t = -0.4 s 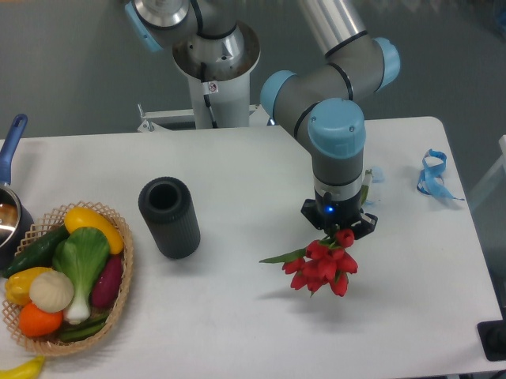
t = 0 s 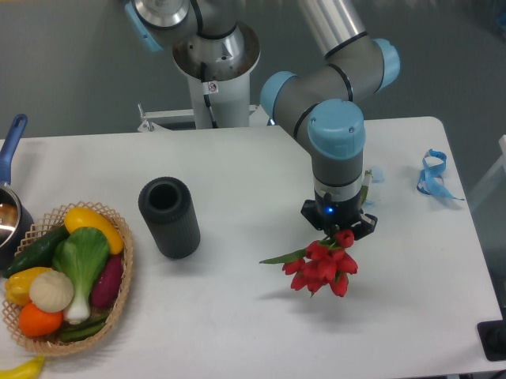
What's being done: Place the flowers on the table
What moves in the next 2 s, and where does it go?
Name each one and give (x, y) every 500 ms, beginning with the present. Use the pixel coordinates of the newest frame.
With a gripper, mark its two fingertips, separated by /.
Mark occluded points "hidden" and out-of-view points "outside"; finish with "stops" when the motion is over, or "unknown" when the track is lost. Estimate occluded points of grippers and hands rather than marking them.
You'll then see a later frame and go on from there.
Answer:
red tulip bouquet: (330, 249) (329, 251) (321, 256) (319, 260) (337, 276)
gripper: (343, 242)/(336, 240) (342, 244)/(334, 241) (333, 251)/(325, 248) (335, 253)/(317, 247) (345, 254)/(304, 240)

